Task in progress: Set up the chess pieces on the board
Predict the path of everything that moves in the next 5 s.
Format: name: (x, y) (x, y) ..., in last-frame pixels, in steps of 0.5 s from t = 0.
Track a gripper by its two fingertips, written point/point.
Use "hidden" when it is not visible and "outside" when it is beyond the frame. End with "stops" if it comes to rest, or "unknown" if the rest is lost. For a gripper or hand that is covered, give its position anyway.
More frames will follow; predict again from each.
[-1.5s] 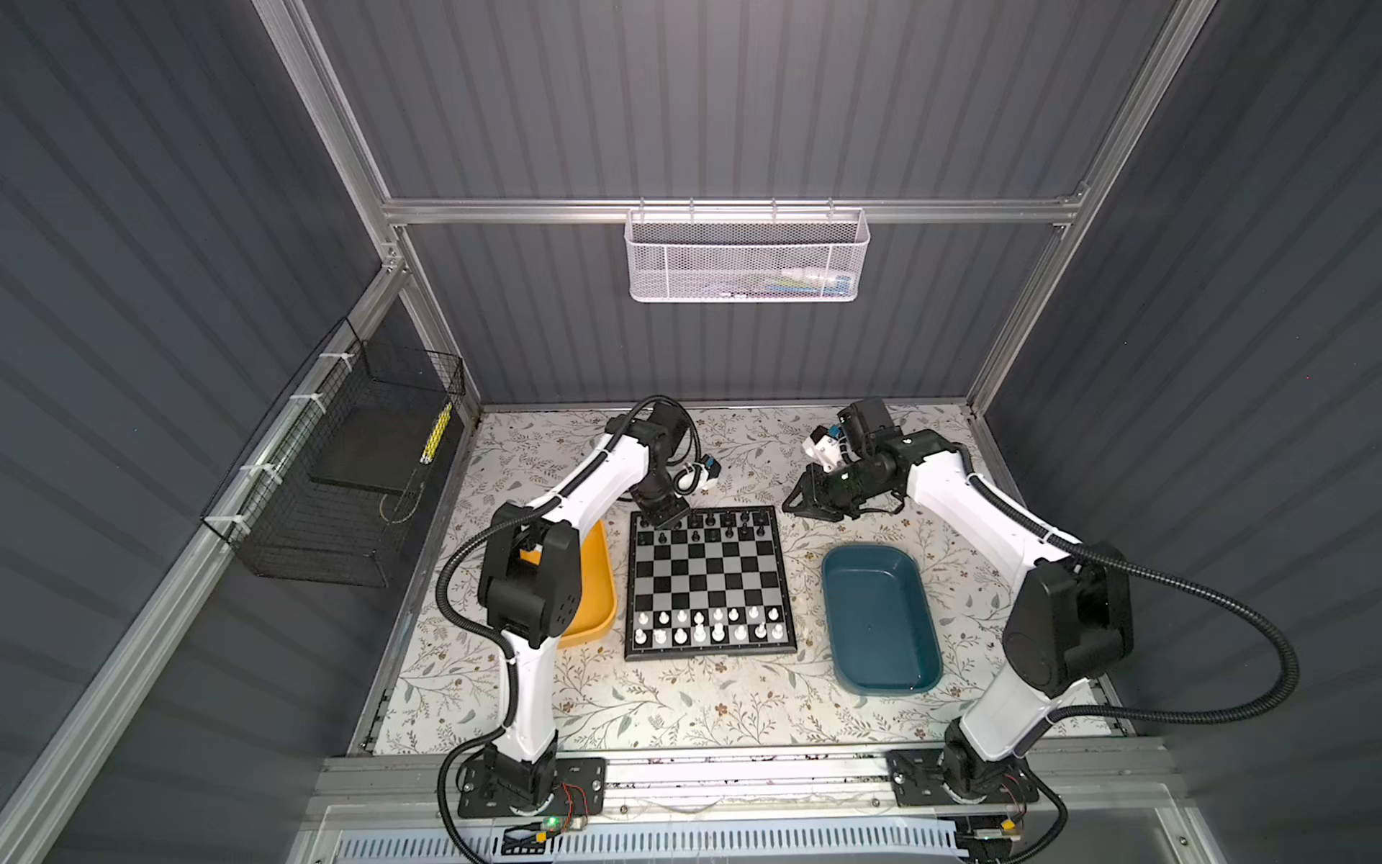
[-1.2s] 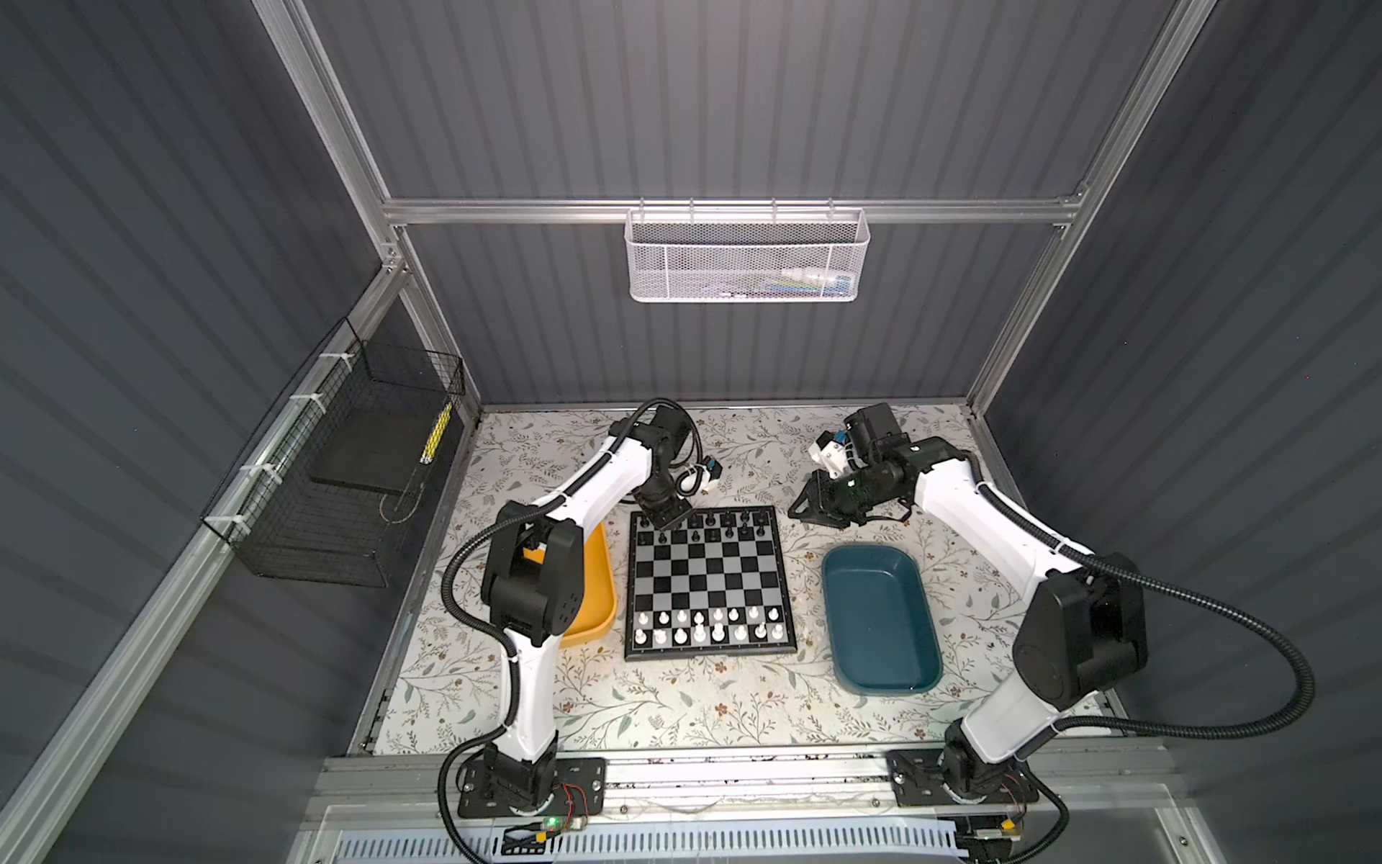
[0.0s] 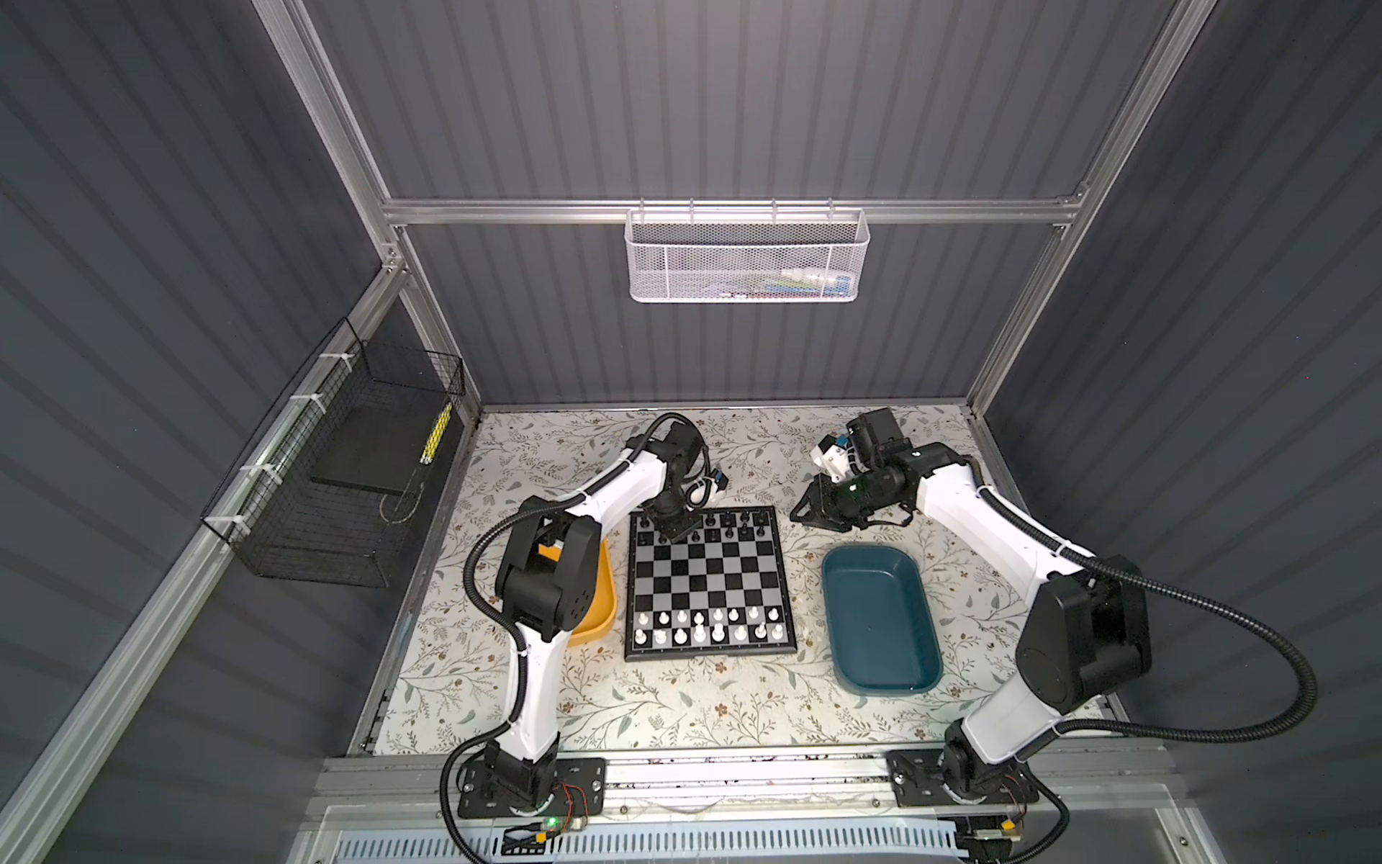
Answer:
robot's left gripper: (678, 533)/(680, 535) (679, 535)/(681, 538) (677, 535)/(681, 540) (674, 536)/(681, 544) (673, 537)/(681, 546) (670, 534)/(678, 545) (670, 531)/(679, 543) (669, 523)/(681, 537) (666, 521)/(678, 537) (644, 477)/(668, 501) (610, 407)/(652, 432)
robot's right gripper: (791, 518)/(801, 521) (791, 520)/(802, 523) (791, 520)/(802, 524) (792, 524)/(803, 528) (793, 525)/(804, 529) (796, 529)/(806, 533) (798, 531)/(808, 535) (798, 531)/(808, 535) (798, 529)/(809, 533) (813, 458)/(841, 469) (842, 433)/(880, 439)

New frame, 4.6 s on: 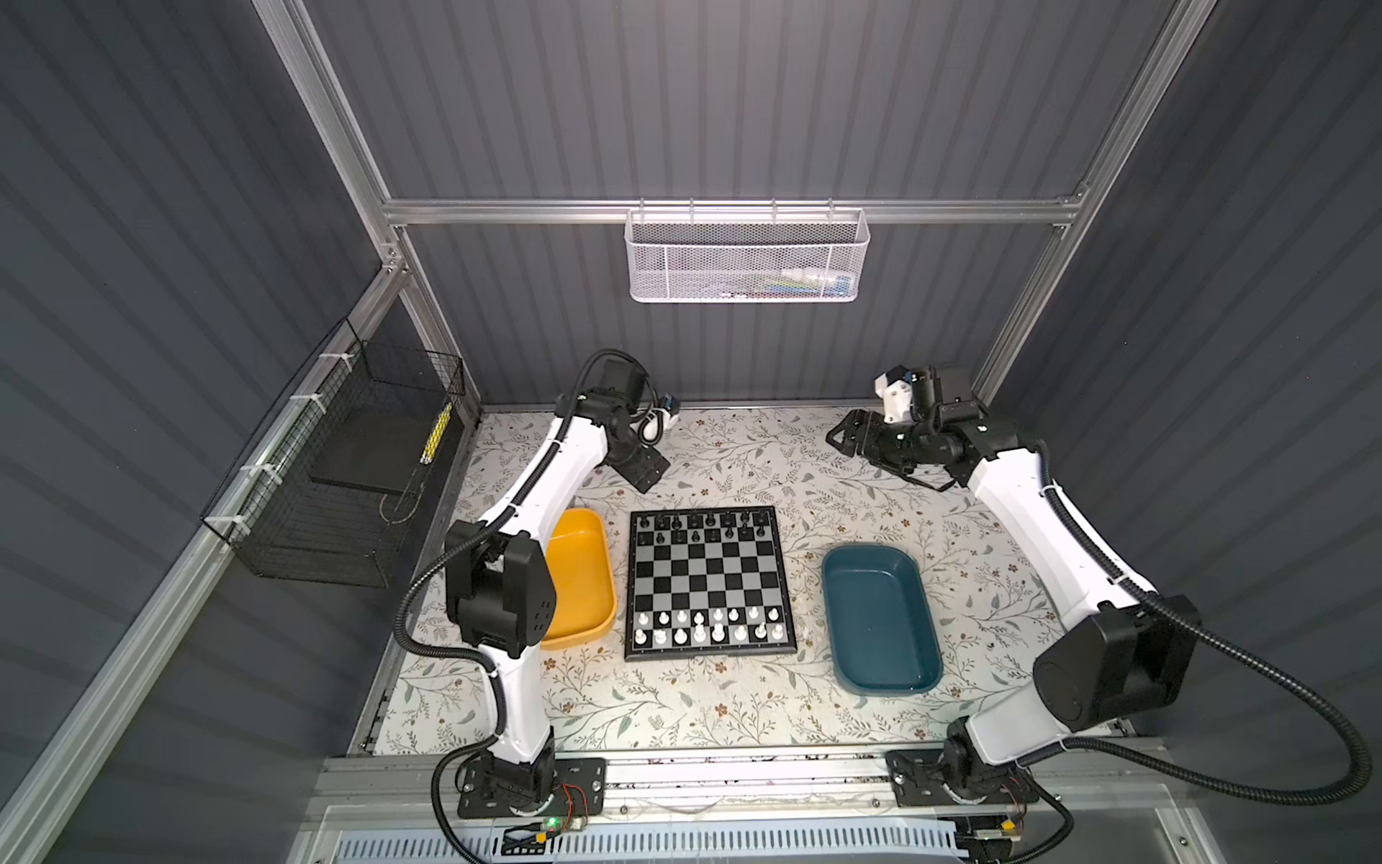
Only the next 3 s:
robot's left gripper: (625, 452)/(657, 479) (605, 406)/(652, 430) (554, 434)/(608, 449) (530, 493)/(582, 493) (534, 514)/(585, 511) stops
robot's right gripper: (827, 438)/(860, 452) (858, 433)/(897, 441) (928, 454)/(980, 469) (939, 492)/(995, 505) (923, 523)/(975, 533) (906, 519)/(955, 526) (899, 510)/(946, 514)

